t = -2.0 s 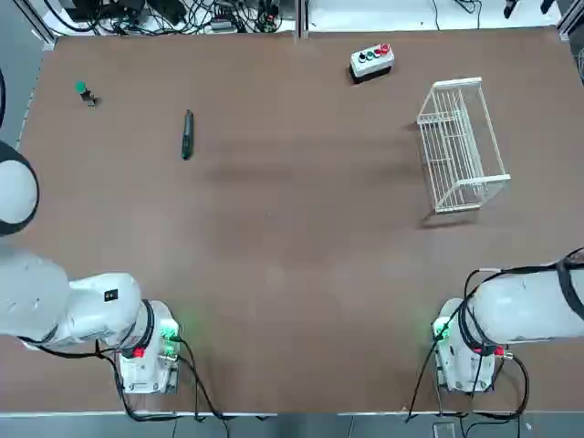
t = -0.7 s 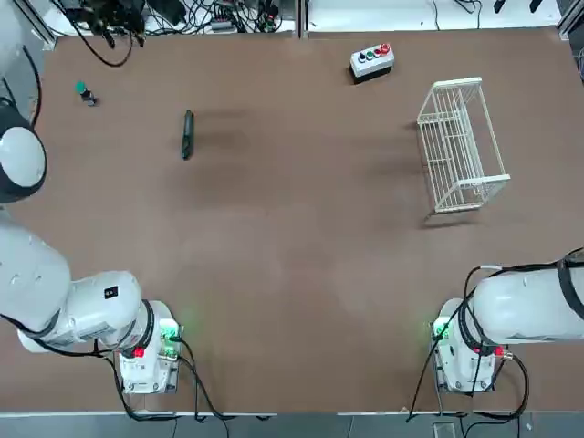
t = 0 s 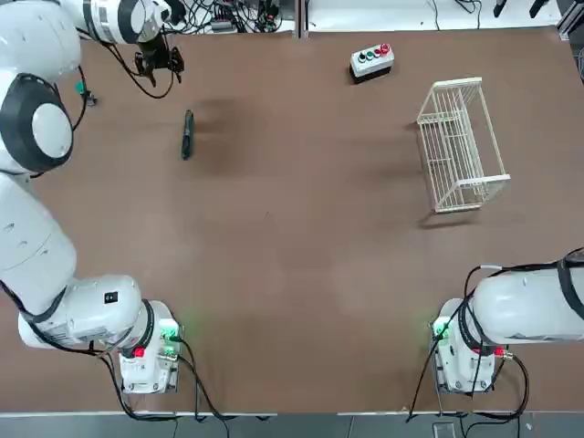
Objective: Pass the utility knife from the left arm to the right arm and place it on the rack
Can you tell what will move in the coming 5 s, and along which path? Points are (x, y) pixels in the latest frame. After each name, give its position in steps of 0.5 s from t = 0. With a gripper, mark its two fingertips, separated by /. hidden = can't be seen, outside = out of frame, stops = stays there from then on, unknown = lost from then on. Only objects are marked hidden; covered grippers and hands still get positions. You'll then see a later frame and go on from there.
dark green utility knife: (187, 135) (187, 135) (187, 135) (187, 135) (187, 135) (187, 135) (187, 135) (187, 135) (184, 125) (185, 96) (210, 74)
left gripper: (154, 87)/(180, 83) (171, 111)/(194, 106) (173, 123)/(196, 118) (175, 130)/(197, 125) (177, 133)/(196, 129) (178, 134)/(195, 130) (181, 134)/(193, 130) (182, 132)/(193, 130) (180, 122)/(190, 120) (181, 96)/(192, 93) (204, 77)/(215, 72)
right gripper: (496, 17)/(532, 17) (494, 16)/(530, 16) (488, 13)/(525, 12) (494, 12)/(531, 13) (496, 12)/(533, 13) (496, 13)/(532, 14) (495, 14)/(531, 15) (495, 14)/(530, 15) (492, 13)/(527, 14) (485, 19)/(518, 12) (461, 23)/(487, 9)

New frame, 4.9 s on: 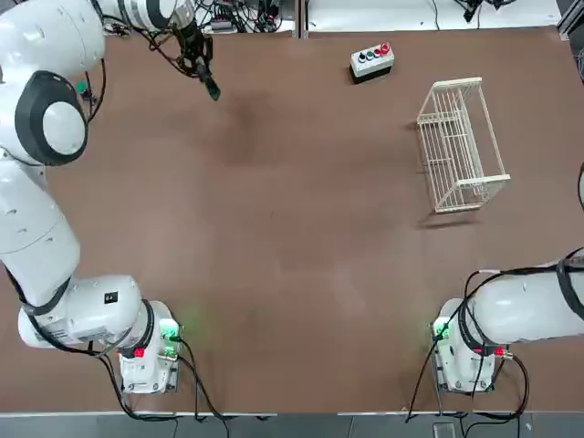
dark green utility knife: (205, 78) (227, 59) (254, 49) (278, 47) (289, 39) (294, 45) stops
left gripper: (200, 79)/(211, 75) (223, 66)/(231, 58) (250, 59)/(256, 47) (272, 58)/(276, 45) (280, 51)/(283, 36) (286, 57)/(288, 41) stops
right gripper: (467, 22)/(496, 9) (438, 26)/(451, 7) (398, 32)/(408, 17) (356, 37)/(365, 25) (321, 50)/(328, 28) (306, 53)/(312, 28) (301, 58)/(307, 30) (301, 66)/(306, 34) (303, 70)/(306, 37) (304, 68)/(307, 38) (305, 64)/(307, 39)

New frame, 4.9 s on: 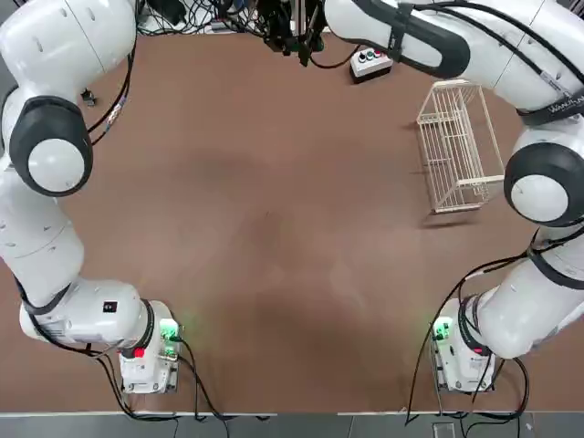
dark green utility knife: (295, 44) (295, 43) (298, 41) (300, 38) (341, 26) (401, 30) (452, 67) (465, 95) (467, 106) (464, 111) (461, 117)
left gripper: (287, 56)/(287, 40) (285, 57)/(286, 39) (280, 56)/(281, 33) (275, 56)/(276, 27) (209, 24)/(211, 2) (155, 22)/(159, 2) outside outside outside outside outside
right gripper: (305, 66)/(307, 38) (306, 60)/(308, 41) (308, 56)/(310, 39) (310, 53)/(312, 36) (349, 40)/(350, 25) (404, 45)/(407, 29) (453, 78)/(456, 65) (465, 106)/(469, 94) (466, 117)/(471, 104) (462, 123)/(468, 110) (458, 128)/(466, 117)

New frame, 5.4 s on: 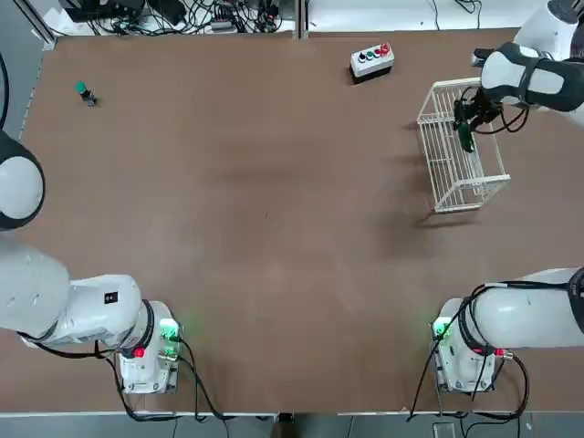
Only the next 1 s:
right gripper: (455, 130)/(468, 127) (465, 105)/(485, 103) (482, 64)/(508, 63)

